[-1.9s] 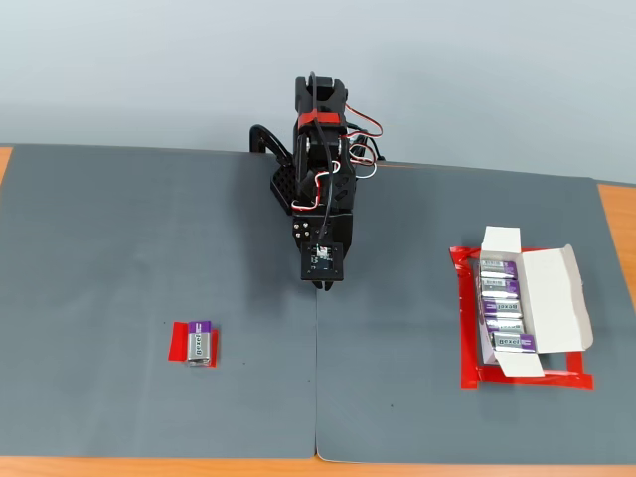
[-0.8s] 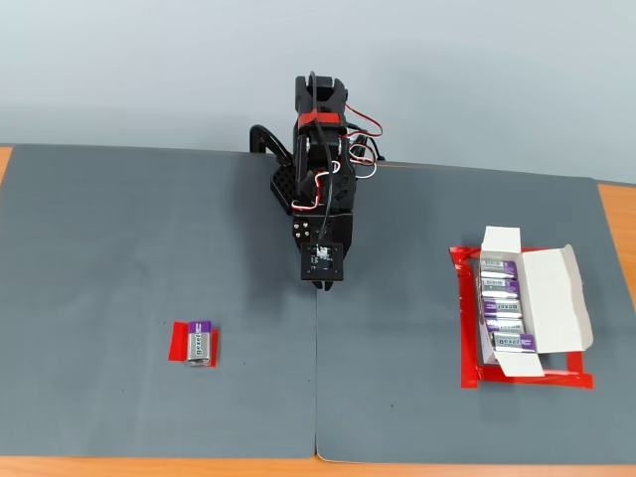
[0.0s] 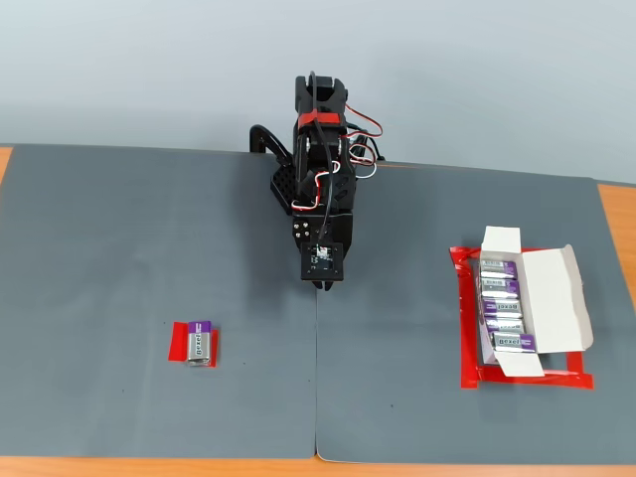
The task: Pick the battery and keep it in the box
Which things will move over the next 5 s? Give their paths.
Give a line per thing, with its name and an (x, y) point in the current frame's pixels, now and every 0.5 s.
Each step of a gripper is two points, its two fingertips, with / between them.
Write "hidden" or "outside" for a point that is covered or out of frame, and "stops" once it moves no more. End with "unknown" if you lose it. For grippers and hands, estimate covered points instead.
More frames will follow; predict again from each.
gripper: (319, 291)/(319, 291) (320, 291)/(320, 291) (319, 291)/(319, 291) (322, 281)/(322, 281) (290, 281)/(290, 281) (243, 294)/(243, 294) (245, 306)/(245, 306) (256, 316)/(240, 311) (239, 326)/(211, 318) (237, 329)/(205, 325) (216, 337)/(174, 330)

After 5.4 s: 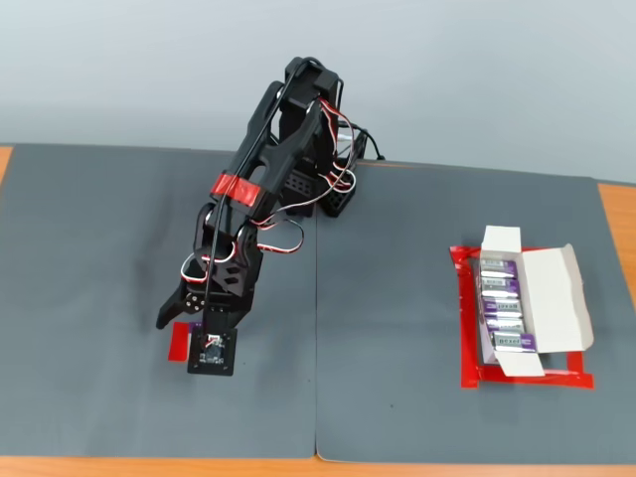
purple and silver 9V battery: (200, 343) (200, 343) (200, 343) hidden hidden hidden hidden (238, 362) (295, 356) (412, 331) (511, 284)
gripper: (216, 340)/(175, 333) (218, 343)/(178, 336) (219, 343)/(178, 337) (219, 343)/(204, 341) (209, 354)/(194, 350) (222, 360)/(207, 356) (222, 359)/(206, 355) (236, 359)/(220, 355) (286, 354)/(268, 352) (420, 330)/(404, 335) (512, 280)/(503, 289)

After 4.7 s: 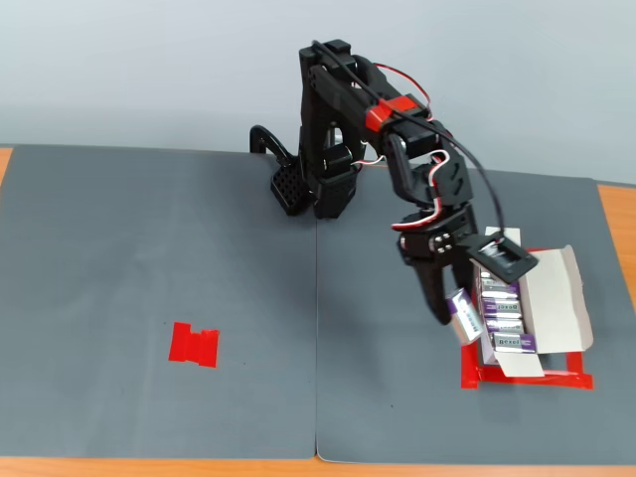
purple and silver 9V battery: (464, 317) (522, 272) (534, 259) (525, 274) (522, 284) (504, 302) (503, 296) stops
gripper: (469, 310)/(456, 318) (532, 258)/(525, 268) (523, 257)/(517, 267) (515, 273)/(508, 283) (524, 277)/(517, 287) (522, 280)/(507, 301) (524, 273)/(509, 295) (513, 257)/(513, 257) (420, 255)/(420, 255) (337, 256)/(337, 256) (322, 287)/(322, 287)

